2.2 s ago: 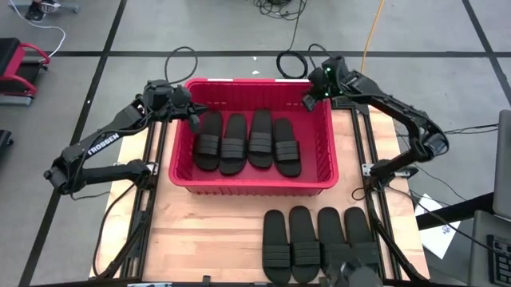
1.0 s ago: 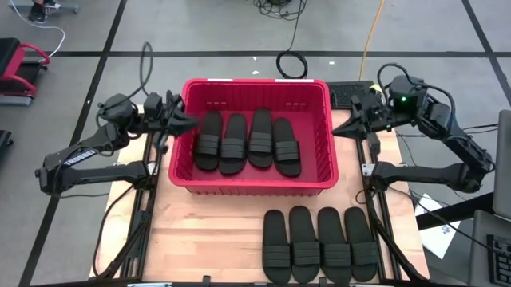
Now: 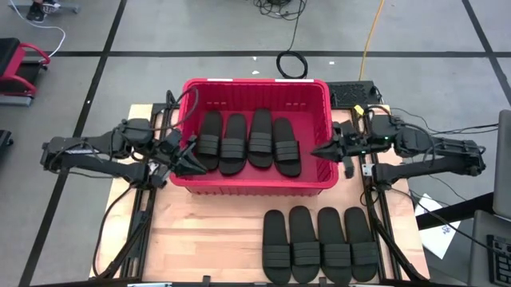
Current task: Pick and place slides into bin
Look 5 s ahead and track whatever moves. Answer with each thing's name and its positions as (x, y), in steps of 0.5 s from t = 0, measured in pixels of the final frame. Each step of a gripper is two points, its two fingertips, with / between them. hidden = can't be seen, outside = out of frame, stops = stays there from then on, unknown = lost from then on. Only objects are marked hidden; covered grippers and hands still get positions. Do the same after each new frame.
black slide sandal: (361, 244) (361, 244) (361, 244) (361, 244) (361, 244) (361, 244) (363, 246) (369, 252) (368, 235) (354, 168) (299, 114)
robot's left gripper: (206, 171)/(205, 173) (226, 156)/(225, 157) (235, 157)/(235, 159) (234, 163)/(234, 164) stops
robot's right gripper: (313, 153)/(313, 153) (354, 183)/(354, 183) (375, 214)/(375, 214) (368, 239)/(364, 234) (364, 248)/(360, 242) (366, 257)/(362, 251) (366, 259)/(365, 259) (372, 261)/(372, 261) (377, 259)/(377, 259) (352, 188)/(351, 188) (303, 127)/(303, 127)

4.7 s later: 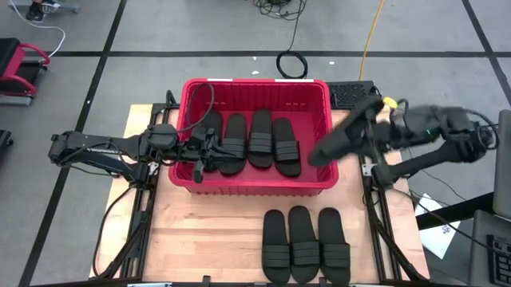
black slide sandal: (346, 132) (302, 109) (303, 105) (297, 116) (293, 126) (288, 136) (285, 142) stops
robot's left gripper: (236, 157)/(235, 158) (233, 167)/(233, 168) (229, 162)/(229, 163) (230, 153)/(230, 154) (230, 152)/(230, 154) (230, 152)/(230, 153) (230, 153)/(230, 154) stops
robot's right gripper: (342, 152)/(342, 152) (295, 98)/(295, 98) (300, 116)/(300, 116) (298, 133)/(298, 133) (295, 151)/(295, 151) (287, 150)/(287, 150) (285, 149)/(285, 149) (285, 144)/(284, 139) (294, 126)/(293, 119) (333, 150)/(330, 142) (351, 210)/(347, 203)

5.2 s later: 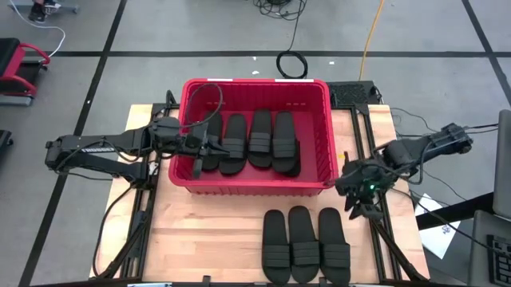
black slide sandal: (334, 246) (334, 246) (334, 246) (333, 247) (334, 250) (336, 253) (341, 249) (330, 202) (306, 158) (276, 121) (263, 118)
robot's left gripper: (230, 153)/(229, 154) (230, 149)/(230, 150) (230, 147)/(230, 148) (230, 148)/(230, 149) (230, 148)/(230, 149) (230, 148)/(230, 149) (230, 148)/(230, 149) (230, 148)/(230, 149) (230, 148)/(230, 149) (230, 147)/(230, 149) (225, 133)/(226, 135)
robot's right gripper: (351, 220)/(347, 213) (351, 242)/(346, 236) (343, 242)/(340, 237) (344, 253)/(340, 248) (338, 259)/(335, 254) (339, 258)/(339, 258) (350, 259)/(350, 259) (336, 212)/(335, 212) (307, 155)/(307, 155) (277, 110)/(277, 110) (268, 124)/(268, 124)

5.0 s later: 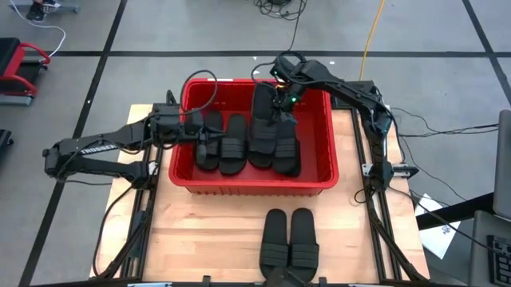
black slide sandal: (263, 118) (258, 124) (257, 128) (258, 132) stops
robot's left gripper: (225, 133)/(226, 135) (224, 127)/(224, 128) (223, 125)/(223, 126) (222, 124)/(223, 125) (222, 122)/(223, 124) (222, 122)/(223, 124) (222, 123)/(223, 124) (223, 127)/(224, 128) (237, 166)/(236, 168) (270, 193)/(269, 195) (287, 225)/(287, 226)
robot's right gripper: (268, 124)/(268, 124) (261, 126)/(261, 126) (260, 136)/(260, 136) (263, 135)/(263, 134) (264, 138)/(264, 137) (265, 135)/(265, 132) (264, 113)/(263, 109) (294, 117)/(294, 116) (303, 159)/(303, 159) (322, 176)/(322, 176) (335, 171)/(335, 171)

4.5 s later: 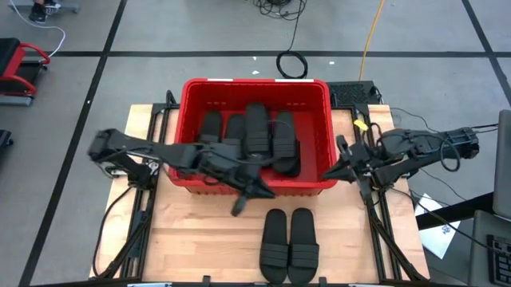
robot's left gripper: (274, 195)/(274, 196) (286, 227)/(286, 228) (284, 236)/(284, 237) (295, 247)/(295, 249) (274, 250)/(273, 251) (289, 224)/(289, 226) (253, 212)/(253, 215) (246, 213)/(247, 215) (248, 218)/(248, 220) stops
robot's right gripper: (323, 176)/(323, 176) (335, 171)/(335, 171) (338, 167)/(338, 167) (351, 173)/(351, 173) (353, 171)/(353, 171) (348, 173)/(348, 173) (340, 226)/(340, 226) (323, 254)/(321, 251) (314, 252)/(311, 241) (310, 257)/(307, 248) (317, 265)/(317, 265)

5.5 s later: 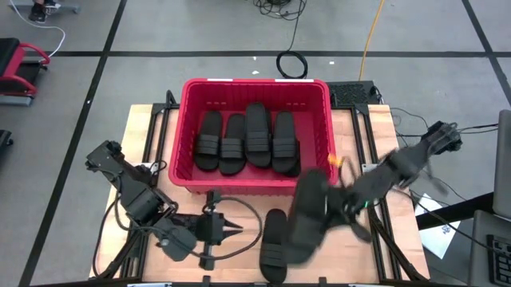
black slide sandal: (307, 216) (278, 148) (261, 121) (250, 120) (245, 119) (247, 119) (249, 118) (249, 116) (248, 113) stops
robot's left gripper: (243, 229)/(243, 231) (228, 222)/(228, 225) (228, 204)/(228, 206) (220, 177)/(221, 179) (227, 136)/(228, 138) (243, 134)/(244, 146) (238, 119)/(239, 135) (238, 111)/(239, 128) (241, 110)/(241, 119) (242, 114)/(242, 114) (242, 120)/(242, 120)
robot's right gripper: (321, 231)/(321, 231) (291, 145)/(291, 145) (261, 121)/(261, 121) (252, 123)/(252, 123) (263, 139)/(263, 138) (260, 131)/(260, 130) (259, 127)/(259, 126) (261, 130)/(260, 130) (259, 129)/(258, 129) (261, 122)/(260, 121) (266, 102)/(261, 94)

